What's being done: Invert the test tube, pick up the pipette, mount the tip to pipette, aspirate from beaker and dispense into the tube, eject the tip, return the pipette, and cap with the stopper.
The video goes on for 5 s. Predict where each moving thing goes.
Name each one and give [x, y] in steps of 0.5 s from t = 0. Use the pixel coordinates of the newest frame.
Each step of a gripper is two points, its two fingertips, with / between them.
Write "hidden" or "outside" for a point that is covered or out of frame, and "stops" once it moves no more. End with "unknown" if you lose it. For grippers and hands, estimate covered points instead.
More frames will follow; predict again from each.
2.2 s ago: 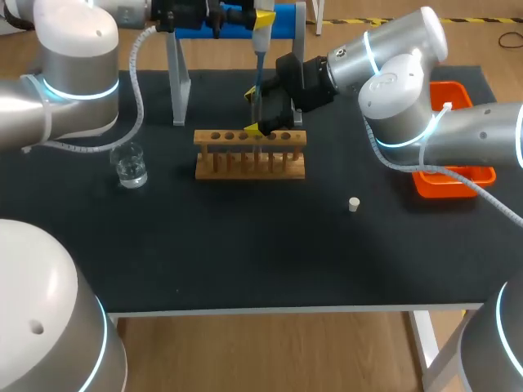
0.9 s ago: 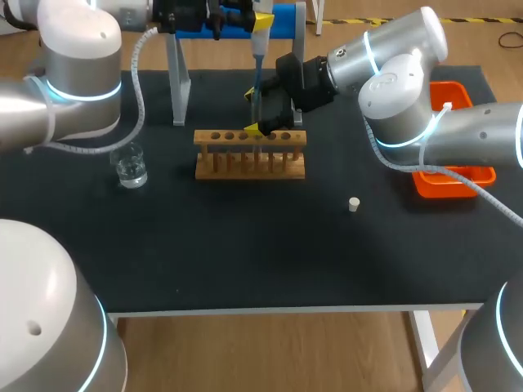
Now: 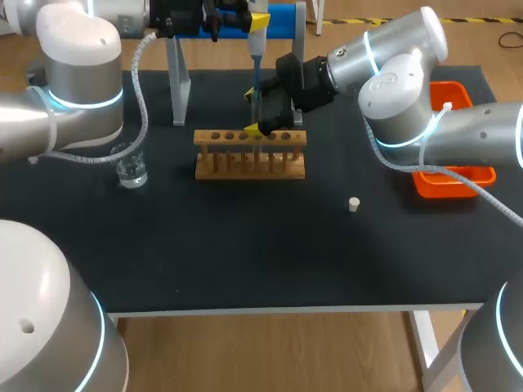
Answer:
robot's right gripper: [244, 131]/[244, 101] [244, 131]/[244, 101] [244, 131]/[244, 101] [244, 131]/[244, 101] [244, 131]/[244, 101] [259, 131]/[260, 100] [294, 129]/[299, 96] [316, 84]/[323, 46] [330, 27]/[334, 1] outside outside

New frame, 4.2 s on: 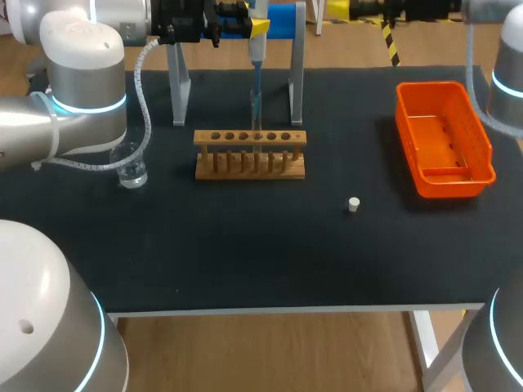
robot's right gripper: [323, 4]/outside outside outside outside outside outside outside outside outside outside outside

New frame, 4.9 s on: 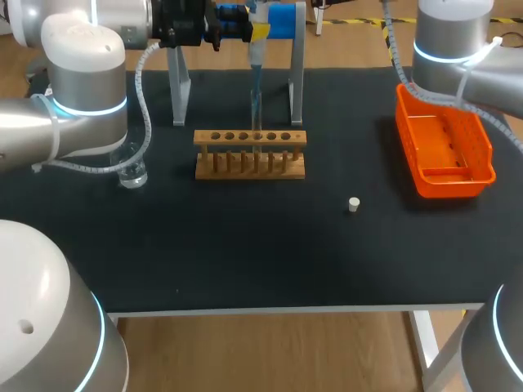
robot's right gripper: outside outside outside [331, 29]/outside [322, 68]/[319, 36] [304, 106]/[303, 74] [285, 123]/[284, 93] [272, 131]/[270, 102] [261, 135]/[259, 106] [250, 136]/[248, 107] [241, 135]/[241, 106]

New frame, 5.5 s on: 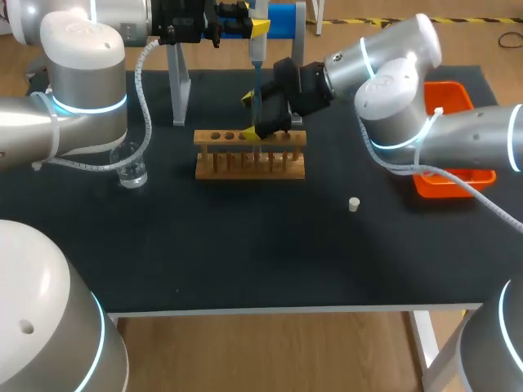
white and blue pipette with tip: [258, 38] [258, 38] [259, 37] [261, 35] [262, 30] [263, 24] [264, 19] [265, 13] [260, 8] [233, 7] [212, 55]
robot's left gripper: [266, 15]/[269, 22] [266, 15]/[269, 22] [266, 15]/[269, 22] [269, 11]/[273, 19] [271, 5]/[274, 13] outside/[276, 6] outside/[278, 0] outside outside outside [205, 30]/[210, 39]

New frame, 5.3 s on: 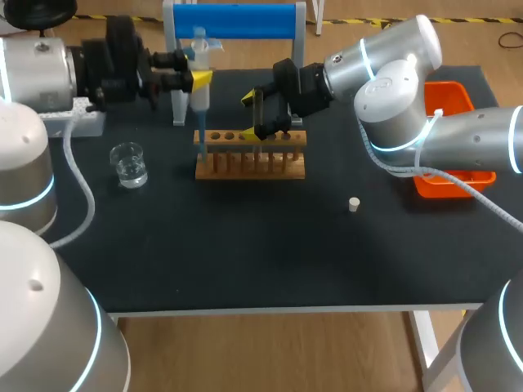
white and blue pipette with tip: [200, 91] [230, 107] [249, 108] [254, 110] stops
robot's left gripper: [207, 63]/[211, 73] [239, 81]/[242, 91] [261, 82]/[264, 92] stops
robot's right gripper: [240, 135]/[240, 106] [240, 135]/[240, 106] [240, 135]/[240, 106] [240, 135]/[240, 106] [245, 134]/[246, 106] [271, 140]/[271, 109] [295, 141]/[292, 106] [298, 135]/[293, 102] [281, 135]/[274, 101] [269, 133]/[263, 104] [259, 133]/[254, 104]

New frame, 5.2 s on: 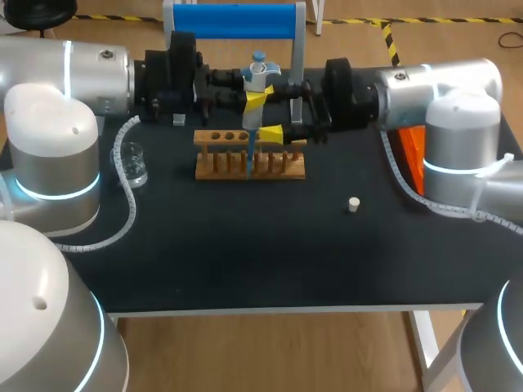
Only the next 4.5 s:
white and blue pipette with tip: [254, 110] [254, 110] [254, 110] [254, 110] [255, 111] [256, 111] [271, 107] [298, 101] [310, 99] [337, 90]
robot's left gripper: [264, 84]/[266, 94] [264, 84]/[266, 94] [264, 84]/[266, 94] [264, 84]/[266, 94] [264, 84]/[266, 94] [265, 84]/[267, 94] [262, 73]/[269, 105] stops
robot's right gripper: [256, 131]/[251, 102] [246, 125]/[241, 97] [239, 124]/[235, 100] [234, 121]/[231, 104] [235, 120]/[232, 107] [237, 120]/[235, 110] [248, 118]/[245, 109] [288, 110]/[285, 100] [292, 110]/[288, 100] [314, 104]/[310, 94]

